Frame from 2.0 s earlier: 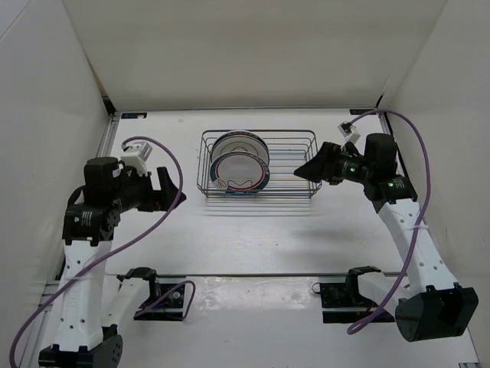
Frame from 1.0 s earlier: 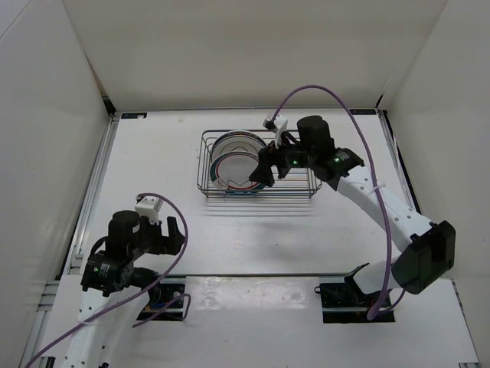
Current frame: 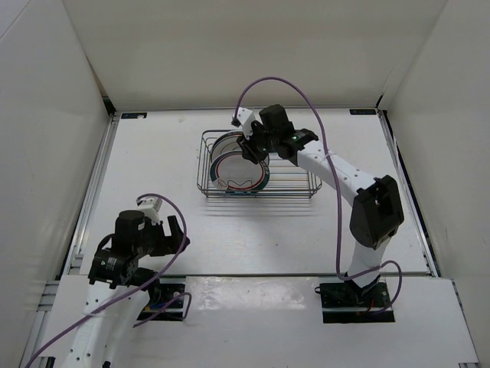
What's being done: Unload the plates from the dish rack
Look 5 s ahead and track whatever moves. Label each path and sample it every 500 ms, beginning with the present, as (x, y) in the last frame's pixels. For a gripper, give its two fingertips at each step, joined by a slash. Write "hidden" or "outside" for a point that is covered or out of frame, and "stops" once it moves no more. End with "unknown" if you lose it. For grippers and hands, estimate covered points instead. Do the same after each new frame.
plate with green and red rim: (240, 172) (240, 171) (239, 166) (253, 161) (277, 170) (284, 172) (284, 172) (284, 172) (285, 171) (280, 167) (281, 158)
robot's right gripper: (243, 157)/(247, 151) (244, 157)/(246, 153) (247, 150)/(248, 148) (255, 129)/(256, 128) (272, 120)/(275, 117) (276, 149)/(288, 133) (287, 139)/(295, 127) (286, 149)/(293, 139) (286, 150)/(291, 143) (286, 150)/(287, 148) (291, 138)/(292, 137)

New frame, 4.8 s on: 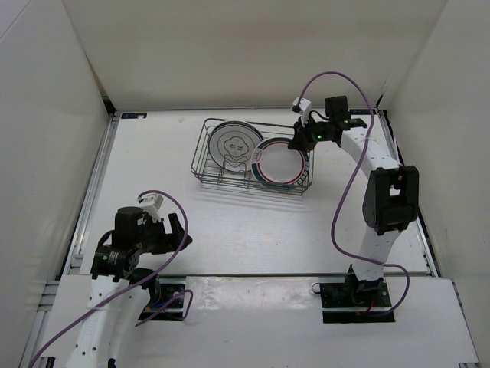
plate with green and red rim: (280, 163) (282, 150) (276, 173) (274, 219) (275, 245) (276, 252) (277, 254) (277, 255) (277, 255) (277, 255) (274, 247)
robot's right gripper: (288, 147)/(289, 146) (294, 131)/(295, 130) (292, 134)/(293, 133) (292, 210)/(292, 210) (292, 239)/(292, 239) (294, 243)/(294, 243) (295, 244)/(300, 245) (303, 224)/(322, 231) (296, 211)/(311, 215) (301, 248)/(308, 251) (299, 247)/(299, 247)

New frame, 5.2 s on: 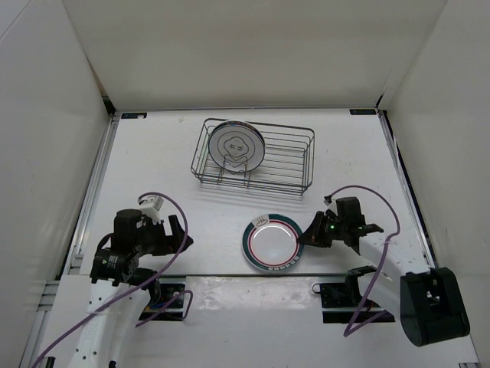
robot's right gripper: (298, 240)/(299, 241) (304, 213)/(315, 216) (275, 144)/(285, 140) (239, 120)/(248, 110) (239, 135)/(244, 128) (242, 133)/(243, 130) (252, 140)/(253, 138) (246, 142)/(249, 135) (243, 133)/(254, 116) (240, 135)/(246, 121) (239, 148)/(244, 136)

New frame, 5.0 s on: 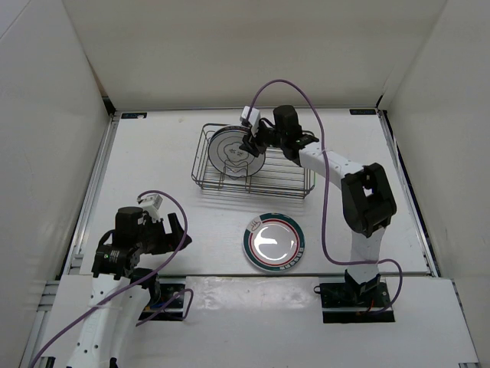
white plate with line pattern: (237, 153) (237, 155) (240, 150) (246, 159) (238, 203) (218, 235) (205, 232) (202, 232) (205, 233) stops
robot's right gripper: (239, 148)/(244, 137) (242, 141)/(242, 141) (245, 134)/(245, 133) (257, 122)/(257, 121) (253, 198)/(254, 197) (229, 221)/(230, 221) (218, 218)/(220, 218) (212, 218)/(217, 218) (221, 220)/(227, 219) (222, 207)/(229, 203) (236, 145)/(249, 135)

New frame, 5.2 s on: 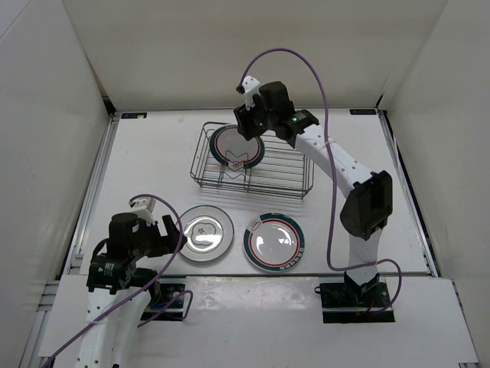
plate with green and red rim: (237, 146) (237, 146) (235, 148) (233, 150) (238, 140) (256, 126) (278, 188) (281, 237) (278, 239) (283, 239) (279, 241)
robot's right gripper: (238, 132)/(250, 123) (236, 137)/(244, 126) (236, 137)/(237, 135) (236, 142)/(237, 140) (239, 133)/(240, 132) (265, 102)/(267, 101) (294, 190)/(295, 190) (296, 232)/(297, 233) (293, 235)/(297, 237) (298, 232)/(309, 236) (304, 231)/(315, 233)

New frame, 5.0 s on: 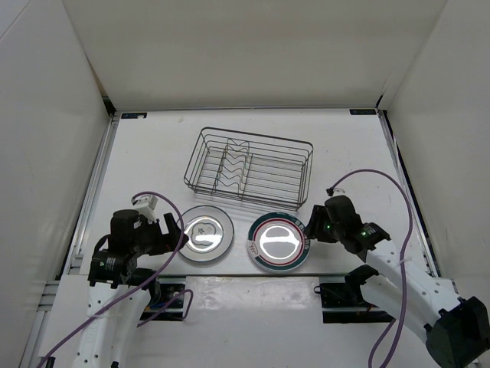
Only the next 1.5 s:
robot's right gripper: (304, 231)/(315, 233) (299, 222)/(302, 223) (296, 204)/(299, 204) (296, 180)/(315, 182)

